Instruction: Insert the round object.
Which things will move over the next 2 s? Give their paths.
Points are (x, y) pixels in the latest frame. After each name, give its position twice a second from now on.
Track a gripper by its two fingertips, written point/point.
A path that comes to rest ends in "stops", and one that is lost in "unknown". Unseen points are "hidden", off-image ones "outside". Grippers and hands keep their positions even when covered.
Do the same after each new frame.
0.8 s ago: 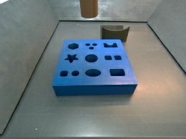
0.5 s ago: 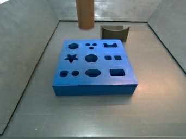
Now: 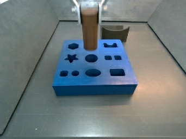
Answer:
brown cylinder: (90, 29) (88, 41) (88, 44) (94, 47) (93, 53)
robot gripper: (80, 25)/(100, 24) (78, 37)/(97, 36) (80, 40)/(98, 40) (86, 44)/(103, 44) (86, 49)/(101, 50)

